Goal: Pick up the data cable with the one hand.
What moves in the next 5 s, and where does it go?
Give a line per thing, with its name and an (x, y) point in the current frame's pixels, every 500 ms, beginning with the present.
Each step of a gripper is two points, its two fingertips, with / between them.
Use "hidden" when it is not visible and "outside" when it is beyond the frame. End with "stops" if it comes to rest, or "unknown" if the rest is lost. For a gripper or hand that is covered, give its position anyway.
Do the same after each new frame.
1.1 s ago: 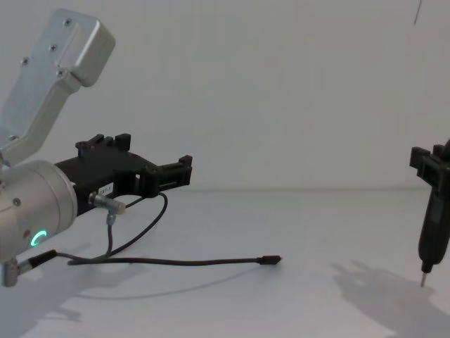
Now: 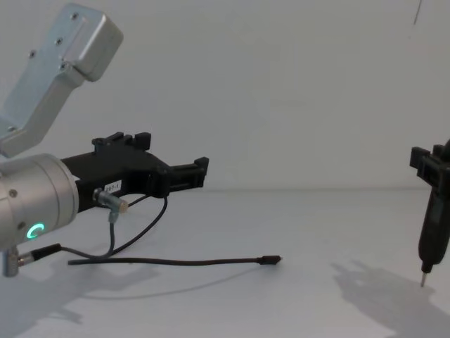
black voltage tester pen: (437, 213) (437, 213) (437, 213) (437, 213) (437, 213) (437, 213) (437, 213) (437, 213) (437, 213) (437, 213) (433, 204)
left gripper: (144, 139)/(203, 166) (165, 172)/(213, 206) (185, 205)/(222, 246) (200, 231)/(229, 277) (194, 229)/(224, 275) (190, 229)/(221, 276) (196, 243)/(223, 285) (203, 257)/(217, 280) (206, 265)/(208, 273) (212, 258)/(212, 265) (200, 230)/(201, 238)

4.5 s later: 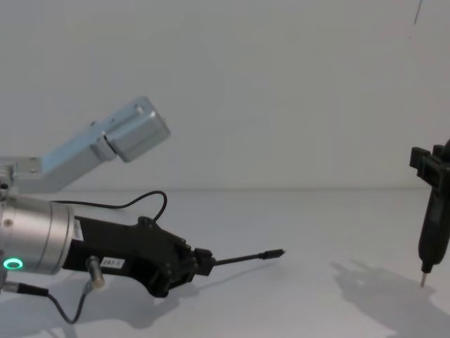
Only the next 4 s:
black data cable: (147, 239) (144, 230) (142, 221) (138, 216) stops
black voltage tester pen: (437, 213) (433, 204) (429, 195) (409, 150) (385, 99) (369, 72) (358, 69) (353, 82) (354, 93)
left gripper: (212, 258)/(212, 265) (200, 230)/(201, 238) (189, 202)/(189, 211) (183, 192)/(183, 201) (181, 189)/(180, 198) stops
right gripper: (414, 157)/(437, 154) (411, 149)/(433, 146) (408, 141)/(430, 139) (392, 93)/(413, 94) (377, 37)/(396, 43) (366, 8)/(384, 17) (355, 4)/(373, 15) (349, 16)/(366, 28) (349, 30)/(366, 42)

